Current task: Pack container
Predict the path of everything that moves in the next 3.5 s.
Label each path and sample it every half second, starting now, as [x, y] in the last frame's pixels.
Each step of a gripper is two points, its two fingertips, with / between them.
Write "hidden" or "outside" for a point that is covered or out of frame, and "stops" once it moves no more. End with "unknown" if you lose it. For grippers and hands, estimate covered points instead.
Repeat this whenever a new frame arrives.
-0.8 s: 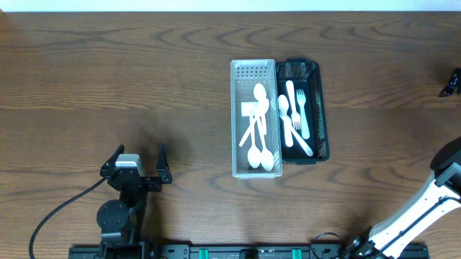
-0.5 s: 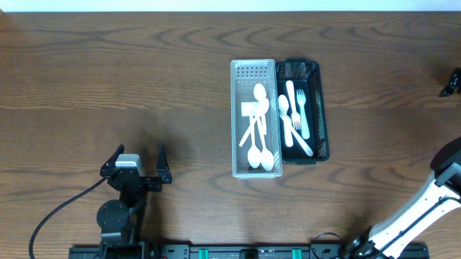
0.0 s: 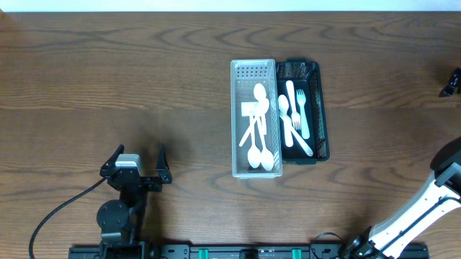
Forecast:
robot's right gripper: [444, 94]/outside [427, 40]/outside [381, 93]/[435, 90] [348, 135]/[395, 129] [338, 139]/[381, 134] [329, 146]/[368, 140] stops

